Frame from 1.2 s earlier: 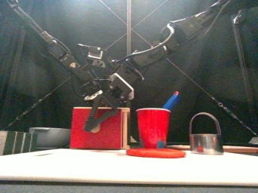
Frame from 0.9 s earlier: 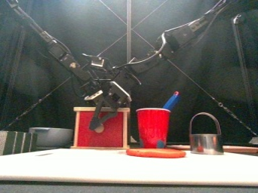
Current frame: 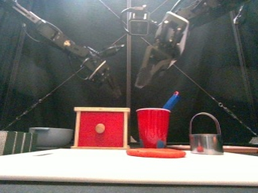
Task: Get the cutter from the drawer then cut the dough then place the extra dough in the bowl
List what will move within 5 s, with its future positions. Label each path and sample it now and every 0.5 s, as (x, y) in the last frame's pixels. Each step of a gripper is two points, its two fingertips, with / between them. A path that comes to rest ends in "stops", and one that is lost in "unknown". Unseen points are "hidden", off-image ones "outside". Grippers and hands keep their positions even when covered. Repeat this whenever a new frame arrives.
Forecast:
round metal cutter with handle: (206, 139) (206, 139) (206, 139) (178, 119) (160, 125) (155, 131) stops
left gripper: (121, 95)/(117, 97) (116, 44)/(115, 50) (110, 52)/(108, 57) (108, 56)/(106, 60) (104, 62)/(102, 67) (102, 65)/(100, 70) (102, 68)/(101, 72) (107, 72)/(105, 78) (134, 79)/(131, 88) (151, 91)/(146, 101) (150, 112)/(144, 119)
right gripper: (138, 87)/(141, 87) (205, 108)/(196, 113) (208, 124)/(199, 127) (178, 104)/(174, 105) (158, 108)/(157, 108) (153, 114)/(151, 112) (155, 109)/(151, 110) (157, 101)/(151, 106) (159, 99)/(159, 103) (160, 104)/(163, 106) (160, 117)/(162, 119)

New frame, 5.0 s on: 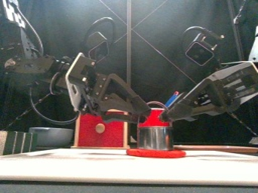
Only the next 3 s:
left gripper: (150, 112)/(144, 120) (148, 119)/(143, 124) (148, 122)/(144, 127) (148, 125)/(144, 129) (148, 128)/(144, 131) (154, 128)/(148, 131) (160, 128)/(152, 130)
right gripper: (160, 117)/(162, 120) (158, 119)/(161, 121) (159, 122)/(162, 124) (160, 126)/(162, 127) (160, 129)/(162, 131) (161, 128)/(163, 130) (162, 127)/(164, 129)

